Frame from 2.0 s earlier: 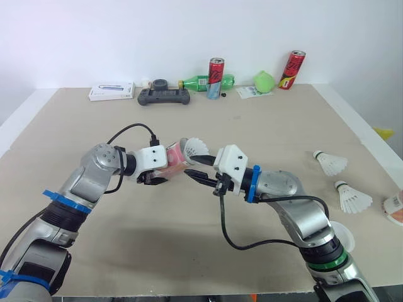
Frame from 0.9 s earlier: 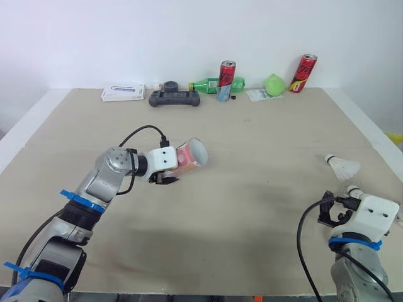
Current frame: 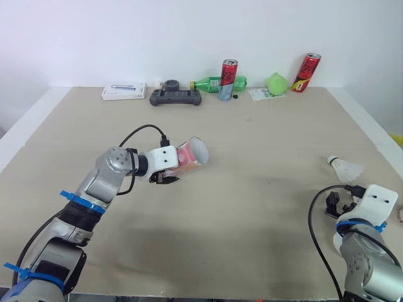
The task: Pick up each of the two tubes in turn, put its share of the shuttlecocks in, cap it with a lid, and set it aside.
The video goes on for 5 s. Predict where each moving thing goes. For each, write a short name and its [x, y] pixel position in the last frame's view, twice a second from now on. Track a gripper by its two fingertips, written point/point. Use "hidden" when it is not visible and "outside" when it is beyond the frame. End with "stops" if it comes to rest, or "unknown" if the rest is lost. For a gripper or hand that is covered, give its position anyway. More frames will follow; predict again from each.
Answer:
pink shuttlecock tube: [183, 159] [183, 158] [183, 157] [187, 157] [188, 157] stops
white shuttlecock: [365, 204] [325, 175] [285, 146] [217, 147] hidden hidden hidden hidden hidden hidden hidden
white shuttlecock: [346, 169] [346, 169] [347, 169] [356, 176] hidden hidden [357, 177] hidden [289, 153] [210, 147] [204, 150]
white round lid: [351, 245] [351, 246] [351, 247] hidden hidden [360, 258] [361, 257] hidden [361, 257] stops
right gripper: [353, 193]/[335, 193] [313, 170]/[301, 171] [273, 146]/[266, 149] [210, 153]/[207, 156] [248, 141]/[232, 150] [321, 144]/[294, 155] [355, 168]/[336, 170] [339, 164]/[329, 165] [286, 155]/[280, 158] [214, 141]/[209, 157] [212, 128]/[208, 157]

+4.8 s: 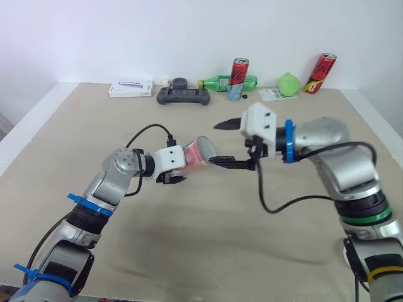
pink shuttlecock tube: [191, 158] [191, 158] [190, 158] [189, 157] [203, 144] [206, 163] [206, 169] [207, 168] [209, 166] [211, 164] [212, 162]
white shuttlecock: [204, 150] [204, 151] [203, 151] [201, 150] [207, 129] [208, 151] [207, 159] [209, 158] hidden hidden hidden
white round lid: [361, 257] [361, 257] [361, 257] [360, 257] [361, 258] [360, 256] [359, 253] [343, 248] [303, 219] [249, 173] [217, 146]
left gripper: [183, 159]/[186, 178] [182, 159]/[186, 178] [182, 160]/[185, 178] [181, 160]/[186, 178] [197, 152]/[215, 167] [201, 171]/[221, 183] [201, 176]/[221, 187] [202, 174]/[222, 186] [204, 173]/[223, 185] [206, 171]/[225, 183] [207, 170]/[225, 182]
right gripper: [213, 127]/[208, 160] [210, 131]/[207, 153] [206, 134]/[205, 146] [209, 132]/[209, 136] [279, 169]/[282, 189] [337, 204]/[342, 235] [348, 220]/[351, 246] [337, 226]/[337, 238] [300, 201]/[299, 206] [247, 156]/[246, 160] [215, 129]/[214, 133]

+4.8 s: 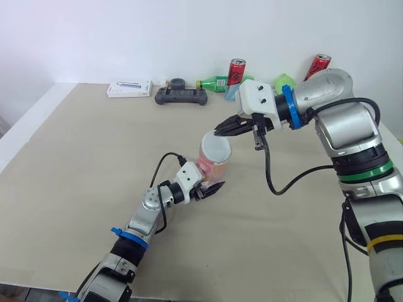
white round lid: [217, 146] [217, 145] [218, 144] [218, 147] [217, 149] [216, 149] [214, 148] [213, 148] [213, 149] [213, 152] [213, 154]
right gripper: [215, 129]/[214, 133] [215, 128]/[215, 133] [216, 127]/[215, 132] [216, 132]/[216, 137] [215, 129]/[217, 144] [211, 121]/[217, 151] [204, 139]/[206, 146] [202, 147]/[203, 151] [205, 149]/[206, 152] [206, 151]/[207, 155] [207, 154]/[208, 157]

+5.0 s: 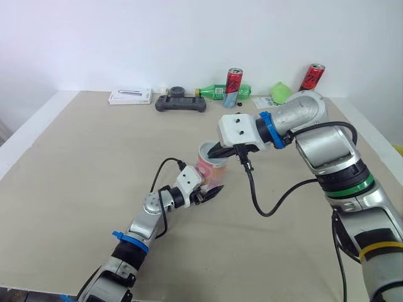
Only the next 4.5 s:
pink shuttlecock tube: [211, 168] [207, 167] [203, 166] [190, 164] [178, 160] [223, 153] [311, 145] [365, 142] [369, 149] [373, 154]
white round lid: [213, 154] [208, 152] [203, 150] [190, 147] [176, 143] [225, 135] [321, 126] [381, 123] [388, 129] [393, 134]
left gripper: [205, 174]/[224, 186] [200, 173]/[219, 187] [195, 172]/[215, 188] [164, 169]/[179, 191] [145, 168]/[159, 192] [169, 159]/[183, 185] [214, 141]/[228, 169] [227, 134]/[240, 161] [189, 144]/[205, 165] [158, 152]/[177, 168]
right gripper: [207, 154]/[208, 157] [223, 153]/[219, 161] [238, 152]/[230, 165] [220, 176]/[204, 196] [192, 168]/[176, 187] [230, 162]/[214, 175] [309, 160]/[289, 162] [341, 159]/[319, 158] [304, 162]/[280, 168] [274, 164]/[249, 176]

